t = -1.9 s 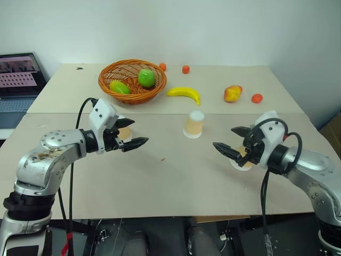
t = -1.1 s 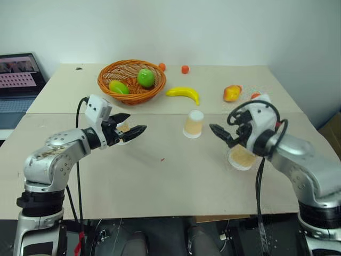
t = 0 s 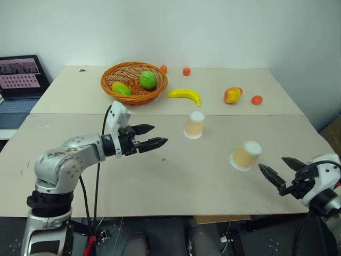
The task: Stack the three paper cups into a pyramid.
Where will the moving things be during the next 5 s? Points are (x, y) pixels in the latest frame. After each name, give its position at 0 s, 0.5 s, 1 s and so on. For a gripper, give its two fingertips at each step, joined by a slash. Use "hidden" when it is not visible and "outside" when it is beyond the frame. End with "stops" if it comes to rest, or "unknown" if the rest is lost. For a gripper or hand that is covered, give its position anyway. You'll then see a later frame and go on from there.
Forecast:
tan and white paper cup: (246, 156) (246, 155) (247, 155) (224, 144) (178, 143) (163, 153) (161, 158) stops
left gripper: (168, 140)/(155, 127) (167, 141)/(155, 125) (167, 142)/(155, 124) (151, 151)/(139, 133) (143, 157)/(130, 139) (152, 148)/(138, 129) (157, 143)/(144, 125) (160, 145)/(148, 126) (149, 153)/(138, 131) (150, 154)/(138, 131) (153, 152)/(142, 130)
right gripper: (258, 164)/(281, 158) (250, 157)/(271, 151) (242, 150)/(261, 144) (216, 137)/(234, 128) (168, 138)/(184, 125) (153, 148)/(168, 136) (157, 130)/(169, 122) (202, 139)/(217, 129) (201, 129)/(216, 118) (195, 124)/(209, 113) (188, 120)/(200, 109)

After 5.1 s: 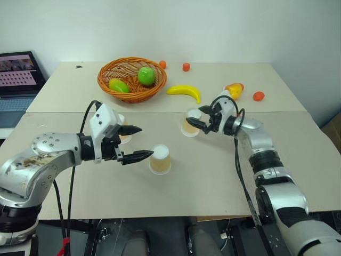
tan and white paper cup: (192, 123) (191, 123) (190, 123) (194, 135) (189, 150) (184, 163) (183, 163) (182, 164) (182, 164) stops
left gripper: (154, 152)/(142, 130) (154, 153)/(143, 131) (154, 154)/(143, 132) (150, 155)/(139, 132) (150, 153)/(139, 130) (150, 152)/(140, 127) (150, 149)/(140, 126) (151, 146)/(140, 124) (134, 138)/(119, 121) (109, 137)/(87, 129) (126, 129)/(107, 121)
right gripper: (186, 118)/(198, 108) (186, 120)/(198, 109) (187, 121)/(198, 110) (192, 134)/(203, 121) (187, 150)/(197, 135) (182, 164)/(192, 147) (188, 156)/(196, 138) (193, 149)/(199, 128) (194, 134)/(203, 115) (191, 124)/(201, 106) (196, 121)/(207, 102)

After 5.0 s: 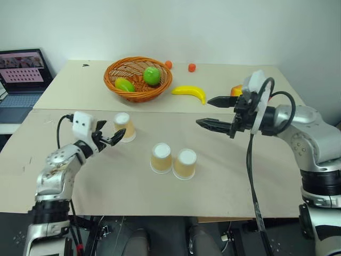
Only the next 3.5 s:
tan and white paper cup: (124, 127) (124, 127) (137, 119) (159, 111) (170, 125) (182, 137) (177, 142) (177, 143)
left gripper: (126, 129)/(107, 121) (137, 119)/(119, 112) (148, 114)/(132, 103) (173, 112)/(157, 91) (184, 128)/(171, 105) (196, 140)/(184, 117) (191, 146)/(181, 124) (192, 147)/(186, 123)
right gripper: (196, 121)/(207, 102) (199, 121)/(212, 101) (204, 127)/(216, 108) (216, 142)/(226, 123) (222, 152)/(231, 132) (220, 150)/(230, 130) (220, 148)/(231, 129) (220, 146)/(231, 127)

